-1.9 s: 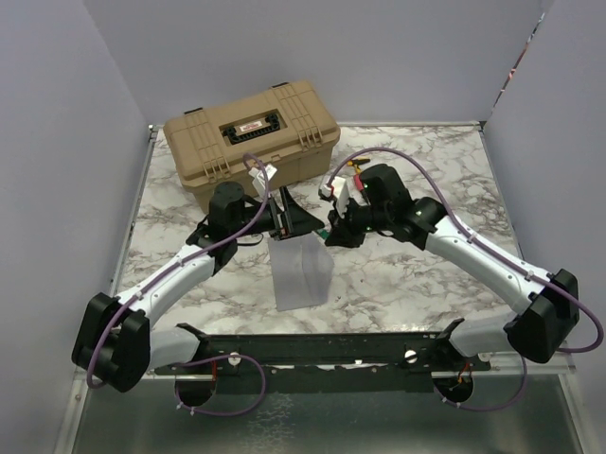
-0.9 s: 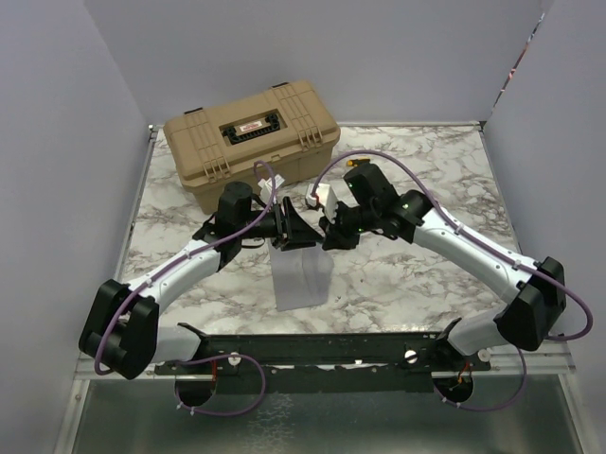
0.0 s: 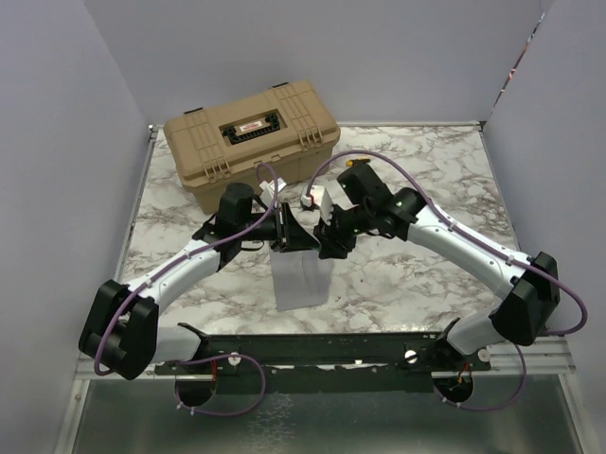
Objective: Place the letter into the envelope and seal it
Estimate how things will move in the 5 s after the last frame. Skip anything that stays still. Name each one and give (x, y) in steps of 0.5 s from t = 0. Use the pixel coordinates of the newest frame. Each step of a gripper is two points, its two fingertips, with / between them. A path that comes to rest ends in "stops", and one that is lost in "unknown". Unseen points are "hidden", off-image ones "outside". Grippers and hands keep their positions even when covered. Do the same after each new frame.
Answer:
green and white glue stick: hidden (312, 212) (311, 187) (307, 183) (299, 184) (294, 190) (298, 207) (297, 211) (297, 212) (297, 214) (311, 225)
robot's left gripper: (317, 245)/(318, 244) (312, 210)/(313, 209) (309, 184)/(309, 183) (309, 180)/(308, 178) (291, 178)/(291, 176) (293, 189)/(294, 187) (297, 208)/(298, 206) (297, 210)/(299, 209) (297, 211)/(298, 210) (297, 212)/(299, 210) (314, 221)/(315, 220)
robot's right gripper: (319, 257)/(322, 243) (317, 204)/(334, 197) (316, 180)/(317, 187) (312, 182)/(312, 184) (351, 173)/(351, 174) (385, 194)/(388, 195) (396, 232)/(400, 233) (396, 239)/(401, 240) (390, 237)/(403, 238) (390, 225)/(410, 227) (341, 226)/(352, 213)

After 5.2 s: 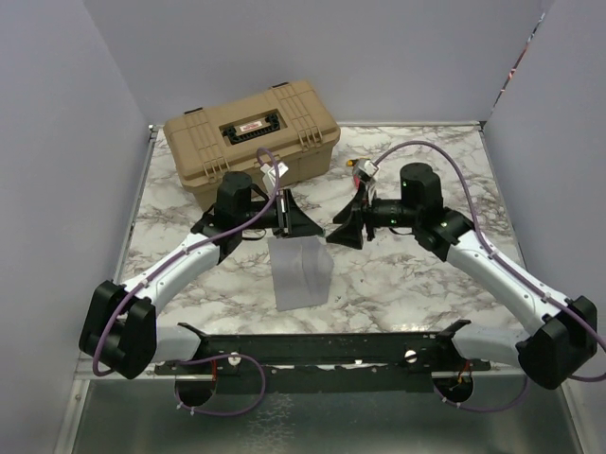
green and white glue stick: (317, 231) hidden hidden (315, 228) (309, 205) (307, 194) (305, 197) (305, 207) (307, 215) (309, 218) (307, 212)
robot's left gripper: (320, 230)/(322, 230) (322, 233)/(323, 233) (322, 234)/(324, 234) (318, 221)/(323, 218) (300, 204)/(313, 200) (306, 197)/(311, 196) (311, 196)/(312, 196) (309, 205)/(311, 206) (312, 213)/(313, 215) stops
robot's right gripper: (327, 237)/(333, 221) (319, 243)/(321, 231) (321, 243)/(321, 239) (317, 235)/(317, 231) (309, 216)/(311, 215) (307, 209)/(308, 208) (305, 212)/(306, 211) (318, 202)/(329, 195) (302, 197)/(314, 192) (300, 206)/(307, 202) (305, 202)/(306, 202)

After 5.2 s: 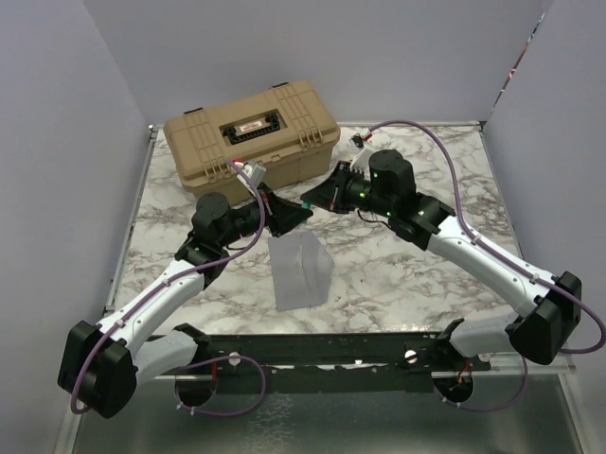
green and white glue stick: (307, 210) (311, 223) (312, 247) (312, 242) (310, 239) (310, 241) (308, 235) (305, 224) (306, 229) (310, 246) (309, 248)
robot's left gripper: (310, 209)/(312, 211) (315, 225)/(317, 227) (317, 247)/(317, 250) (317, 244)/(317, 246) (311, 221)/(313, 223) (316, 241)/(316, 243) (315, 250)/(314, 253) (312, 235)/(312, 237) (309, 230)/(311, 232) (313, 252)/(314, 255) (313, 254)/(313, 256)
robot's right gripper: (306, 196)/(307, 196) (307, 208)/(322, 195) (313, 242)/(313, 233) (311, 234)/(311, 233) (301, 203)/(310, 203) (310, 233)/(320, 215) (310, 245)/(311, 238) (305, 228)/(306, 227) (305, 205)/(323, 201) (316, 248)/(317, 234) (312, 246)/(312, 239)

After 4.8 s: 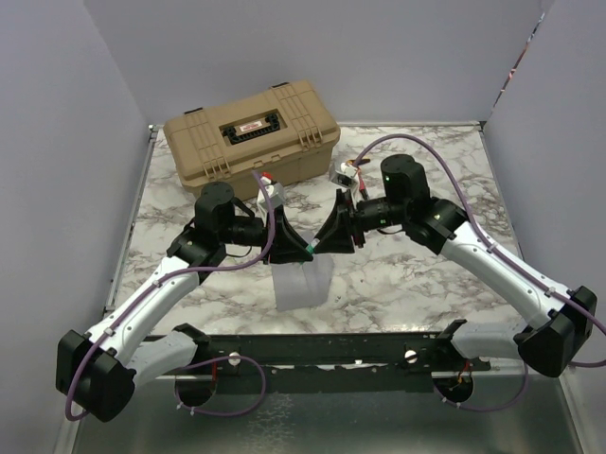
green and white glue stick: (310, 249) (309, 247) (302, 209) (308, 230) (312, 243) (312, 241) (311, 238) (311, 237) (312, 236) (312, 241) (308, 229)
robot's left gripper: (313, 253)/(313, 256) (313, 249)/(313, 252) (303, 211)/(305, 213) (311, 229)/(312, 232) (315, 247)/(315, 250) (315, 246)/(316, 249) (313, 238)/(314, 240) (307, 220)/(309, 223) (312, 237)/(313, 240) (313, 246)/(313, 249) (311, 235)/(312, 238)
robot's right gripper: (314, 249)/(314, 241) (310, 238)/(310, 238) (305, 196)/(305, 196) (316, 202)/(326, 195) (317, 238)/(318, 226) (317, 236)/(317, 230) (311, 226)/(312, 226) (314, 208)/(319, 211) (316, 234)/(324, 220) (317, 245)/(318, 235) (310, 229)/(311, 228)

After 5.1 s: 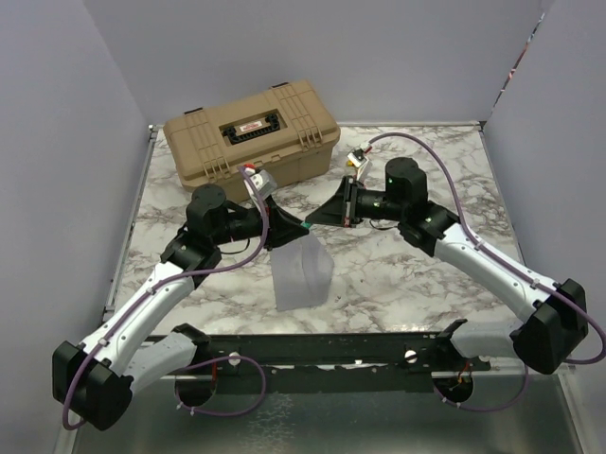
green and white glue stick: (307, 224) hidden hidden (313, 212) (317, 201) (320, 193) (319, 194) (318, 196) stops
robot's left gripper: (308, 226)/(309, 229) (305, 223)/(307, 225) (307, 226)/(309, 229) (296, 212)/(315, 219) (304, 196)/(309, 197) (309, 198)/(310, 197) (310, 197)/(310, 197) (312, 199)/(313, 199) (314, 199)/(315, 200) (310, 199)/(315, 201) (307, 198)/(308, 199)
robot's right gripper: (308, 220)/(309, 220) (304, 221)/(312, 226) (305, 222)/(306, 223) (320, 201)/(321, 202) (325, 191)/(325, 192) (322, 189)/(322, 190) (321, 190)/(320, 190) (317, 196)/(318, 198) stops

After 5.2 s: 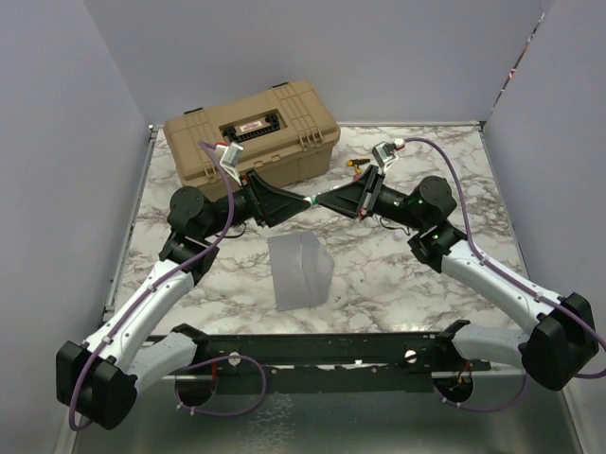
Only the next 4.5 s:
robot's left gripper: (306, 197)/(309, 200) (307, 198)/(309, 200) (311, 201)/(311, 201) (311, 202)/(311, 202) (307, 205)/(314, 209) (284, 229)/(295, 227) (280, 254)/(280, 254) (283, 252)/(283, 252) (282, 259)/(282, 259) (281, 258)/(281, 258)
robot's right gripper: (318, 197)/(318, 198) (316, 197)/(316, 198) (315, 198)/(315, 199) (311, 199)/(311, 201) (311, 201)/(312, 201) (319, 212)/(324, 212) (302, 255)/(307, 254) (296, 257)/(301, 256) (296, 264)/(301, 263) (296, 269)/(301, 268)

